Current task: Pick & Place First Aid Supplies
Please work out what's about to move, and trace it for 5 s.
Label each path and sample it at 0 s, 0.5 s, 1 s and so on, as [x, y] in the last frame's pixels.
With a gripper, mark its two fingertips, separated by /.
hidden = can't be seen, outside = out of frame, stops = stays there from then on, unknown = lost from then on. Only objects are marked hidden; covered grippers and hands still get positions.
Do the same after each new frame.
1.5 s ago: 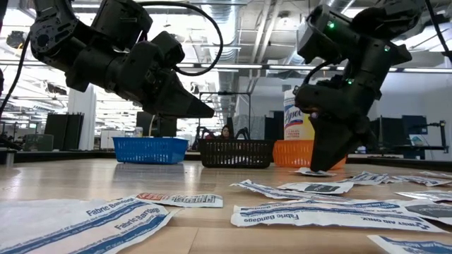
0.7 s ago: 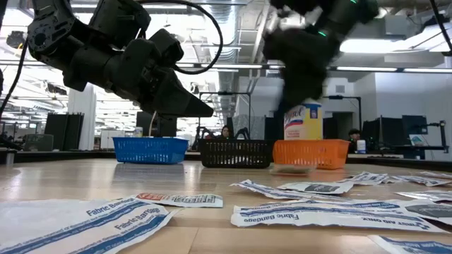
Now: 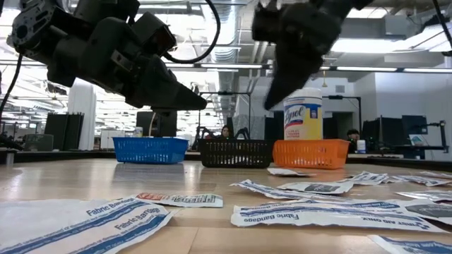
white packet with black label: [289, 172] [292, 172] [295, 171] [299, 171] [247, 138] [228, 126] [226, 123] [232, 121] [231, 118] [222, 115] [218, 117]
robot's left gripper: [203, 103]/[202, 102] [198, 112]/[198, 112] [198, 113]/[197, 113] [198, 113]/[197, 113] [200, 115]/[199, 114] [211, 117]/[211, 112] [212, 116]/[213, 111] [212, 117]/[213, 113] [213, 114]/[215, 109] [214, 114]/[215, 110] [213, 114]/[213, 114]
robot's right gripper: [264, 109]/[264, 110] [282, 166]/[280, 165] [291, 176]/[289, 175] [288, 175]/[288, 175] [236, 127]/[236, 127] [219, 118]/[219, 117] [222, 115]/[222, 115] [220, 108]/[220, 107] [220, 109]/[220, 108] [214, 104]/[214, 104] [214, 104]/[215, 103]

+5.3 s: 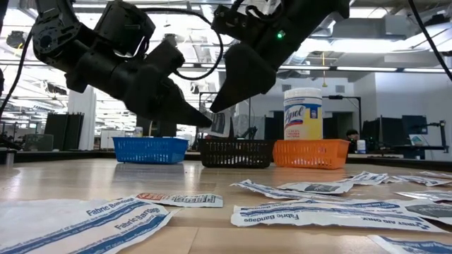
white packet with black label: [215, 122] [213, 122] [210, 123] [207, 123] [208, 125] [208, 123] [208, 122] [213, 107] [214, 104] [231, 101] [252, 99]
robot's left gripper: [209, 123]/[209, 123] [207, 122]/[207, 122] [204, 120]/[204, 121] [200, 124]/[199, 124] [201, 125]/[200, 126] [200, 128]/[199, 129] [201, 125]/[201, 126] [209, 110]/[209, 110] [210, 107]/[210, 108] [202, 106]/[204, 112] [209, 106]/[209, 109]
robot's right gripper: [213, 110]/[217, 107] [210, 116]/[215, 116] [213, 118]/[216, 118] [215, 122]/[219, 121] [216, 122]/[216, 122] [222, 106]/[222, 106] [213, 98]/[214, 100] [209, 97]/[211, 99] [211, 99]/[211, 99] [249, 109]/[249, 109] [256, 74]/[256, 74]

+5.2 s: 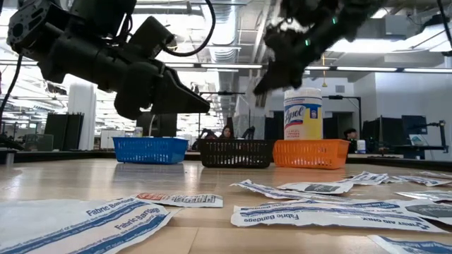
white packet with black label: [261, 97] [239, 131] hidden hidden hidden hidden hidden hidden hidden hidden hidden
white packet with red label: [178, 200] [178, 200] [178, 200] [178, 200] [178, 200] [189, 195] [207, 186] [224, 178] [227, 174] [219, 174] [224, 174]
robot's left gripper: [208, 104]/[207, 107] [208, 106]/[208, 108] [207, 101]/[201, 99] [137, 116]/[108, 106] [146, 171]/[113, 155] [154, 172]/[128, 173] [164, 174]/[137, 181] [198, 186]/[188, 191] [207, 166]/[201, 169] [178, 165]/[174, 168] [196, 168]/[193, 173]
robot's right gripper: [254, 93]/[254, 93] [235, 122]/[237, 123] [244, 74]/[247, 79] [262, 74]/[261, 80] [272, 96]/[269, 102] [277, 98]/[275, 104] [280, 100]/[278, 105] [273, 96]/[271, 102] [258, 101]/[262, 110] [235, 157]/[243, 162] [231, 167]/[240, 172]

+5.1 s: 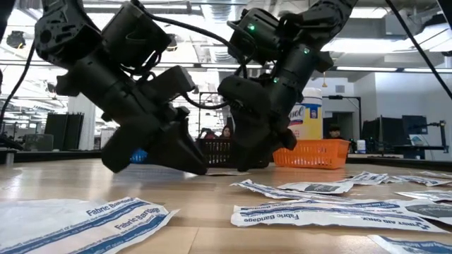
white packet with red label: [225, 174] [232, 171] [239, 165] [246, 159] [234, 155] [235, 156] [228, 152] [221, 147] [215, 143] [215, 141] [214, 139]
robot's left gripper: [202, 171]/[199, 176] [208, 172]/[206, 176] [207, 173]/[205, 177] [213, 162]/[209, 162] [223, 147]/[220, 145] [225, 143]/[223, 142] [224, 144]/[223, 143] [212, 154]/[212, 154] [211, 139]/[211, 139] [213, 128]/[213, 128] [213, 130]/[213, 131]
robot's right gripper: [232, 168]/[240, 172] [239, 172]/[244, 174] [255, 171]/[255, 171] [256, 155]/[256, 155] [243, 148]/[243, 148] [245, 149]/[245, 149] [234, 141]/[234, 141] [228, 138]/[229, 136] [222, 136]/[223, 136] stops

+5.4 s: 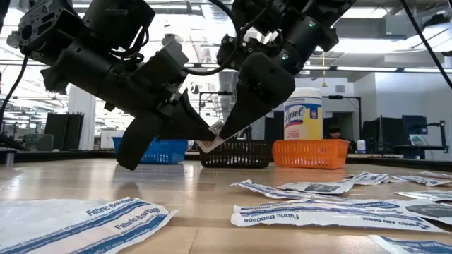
white packet with red label: [214, 137] [214, 139] [213, 142] [214, 143] [218, 145] [221, 158] [221, 170] [221, 170] [221, 170] [219, 169] [219, 162]
robot's left gripper: [213, 134]/[212, 135] [211, 137]/[211, 137] [209, 143]/[209, 143] [211, 140]/[211, 141] [216, 139]/[216, 140] [214, 144]/[213, 146] [211, 150]/[210, 153] [208, 155]/[205, 164] [206, 165]/[203, 169] [202, 169]/[202, 170] [203, 167]/[203, 167]
robot's right gripper: [222, 137]/[223, 137] [223, 137]/[223, 137] [219, 134]/[220, 134] [222, 135]/[222, 135] [240, 122]/[240, 122] [268, 100]/[268, 100] [257, 137]/[258, 135] [234, 168]/[236, 165] [235, 178]/[237, 176] [230, 176]/[232, 175] [236, 146]/[236, 146]

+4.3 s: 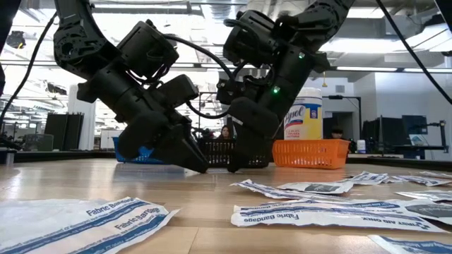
white packet with red label: [221, 170] [217, 167] [223, 153] [211, 111] [214, 119] [240, 107] hidden hidden hidden hidden hidden
robot's left gripper: [204, 168]/[202, 170] [202, 169]/[202, 169] [214, 147]/[214, 147] [207, 99]/[207, 99] [209, 100]/[209, 100] [211, 98]/[211, 97] [211, 99]/[211, 97] [212, 99]/[211, 97] [211, 98]/[211, 96] [158, 88]/[142, 79] outside
robot's right gripper: [234, 178]/[236, 177] [235, 161]/[237, 161] [229, 137]/[227, 135] [216, 112]/[216, 107] [216, 112]/[216, 110] [232, 116]/[232, 116] [310, 87]/[310, 87] [305, 124]/[305, 124] [306, 114]/[306, 113] [302, 61]/[300, 63] [277, 32]/[275, 34]

